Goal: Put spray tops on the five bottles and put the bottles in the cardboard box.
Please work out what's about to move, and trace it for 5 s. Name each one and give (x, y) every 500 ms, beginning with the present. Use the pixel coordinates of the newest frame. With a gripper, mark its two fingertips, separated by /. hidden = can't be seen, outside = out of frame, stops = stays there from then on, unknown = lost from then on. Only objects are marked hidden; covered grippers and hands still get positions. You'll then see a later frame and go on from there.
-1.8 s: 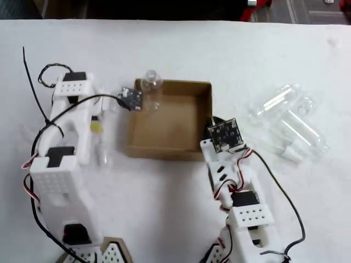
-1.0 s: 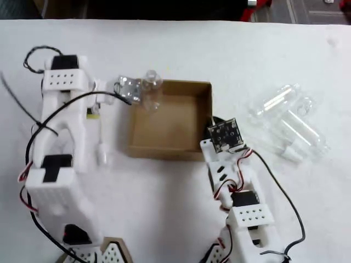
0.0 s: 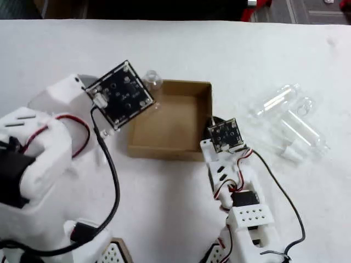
clear plastic bottle: (58, 104) (96, 123) (158, 107) hidden hidden hidden hidden hidden (174, 91) stops
left gripper: (74, 98)/(90, 112) (113, 89)/(127, 96) (163, 74)/(175, 77) (180, 67)/(191, 68) (175, 66)/(187, 66) (174, 65)/(190, 66) (176, 65)/(199, 68) (171, 58)/(201, 63) (155, 43)/(192, 48) (107, 76)/(140, 71) (66, 114)/(94, 100)
right gripper: (210, 117)/(214, 116) (210, 117)/(214, 116) (227, 112)/(230, 112) (233, 110)/(237, 110) (233, 110)/(237, 110) (231, 110)/(235, 110) (229, 110)/(233, 110) stops

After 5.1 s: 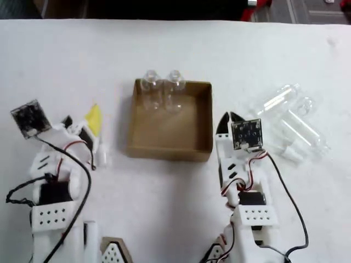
left gripper: (69, 115)/(97, 104) (75, 112)/(99, 105) (75, 112)/(78, 112) (75, 112)/(78, 112) (75, 112)/(78, 112) (75, 112)/(78, 112) (75, 112)/(78, 112) (75, 112)/(78, 112) (75, 112)/(78, 112) (75, 111)/(79, 111) (85, 109)/(89, 109)
right gripper: (227, 112)/(231, 112) (227, 112)/(231, 112) (227, 112)/(231, 112) (227, 112)/(231, 112) (227, 112)/(231, 112) (227, 112)/(231, 112) (227, 112)/(231, 112) (227, 112)/(231, 112) (226, 112)/(230, 112) (234, 112)/(239, 113) (238, 111)/(247, 112)

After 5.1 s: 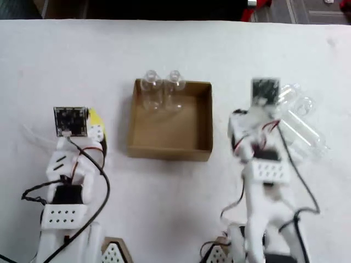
left gripper: (88, 108)/(92, 108) (91, 107)/(94, 108) (92, 109)/(95, 110) (93, 109)/(97, 110) (98, 109)/(101, 110) stops
right gripper: (238, 111)/(248, 112) (277, 101)/(295, 105) (289, 98)/(308, 104) (300, 101)/(319, 108) (299, 105)/(319, 113) (294, 111)/(316, 118) (291, 114)/(315, 121) (292, 113)/(312, 120) (292, 112)/(306, 117) (294, 107)/(306, 112) (298, 102)/(309, 106)

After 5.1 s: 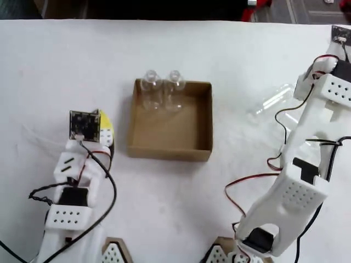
clear plastic bottle: (301, 107) (303, 104) (321, 97) (319, 90) (317, 88) (316, 93) (315, 100) (315, 104) (333, 75) (286, 128) (267, 157)
right gripper: (299, 101)/(310, 105) (301, 99)/(312, 103) (322, 95)/(333, 100) (328, 106)/(343, 111) (312, 101)/(330, 105) (307, 102)/(326, 105) (305, 107)/(324, 110) (302, 118)/(321, 118) (321, 105)/(333, 105) (282, 154)/(290, 146) (271, 175)/(278, 166)

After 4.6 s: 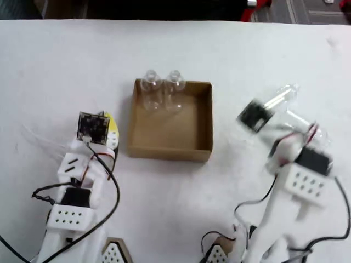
clear plastic bottle: (273, 144) (265, 161) (257, 178) (241, 179) (222, 176) (219, 172) (229, 167) (239, 163) hidden (212, 115) (211, 114)
right gripper: (271, 167)/(279, 158) (271, 178)/(277, 168) (271, 188)/(276, 179) (254, 187)/(259, 177) (235, 183)/(237, 173) (230, 177)/(233, 168) (235, 165)/(240, 156) (239, 153)/(247, 145) (228, 110)/(239, 102) (215, 87)/(230, 80) (210, 82)/(226, 75)

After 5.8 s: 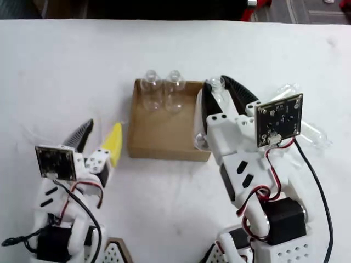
clear plastic bottle: (208, 113) (192, 110) (175, 107) (159, 104) (173, 99) (186, 93) (196, 91) stops
left gripper: (92, 119)/(120, 122) (103, 121)/(130, 126) (114, 123)/(141, 130) (126, 124)/(152, 134) (110, 121)/(136, 126) (94, 117)/(119, 118) (84, 115)/(110, 113) stops
right gripper: (205, 82)/(222, 75) (187, 84)/(203, 76) (170, 87)/(185, 78) (152, 89)/(167, 79) (166, 82)/(181, 74) (181, 74)/(195, 70) (191, 70)/(205, 68) (192, 71)/(206, 70) (192, 72)/(205, 70) (190, 74)/(205, 72) (189, 76)/(205, 73)

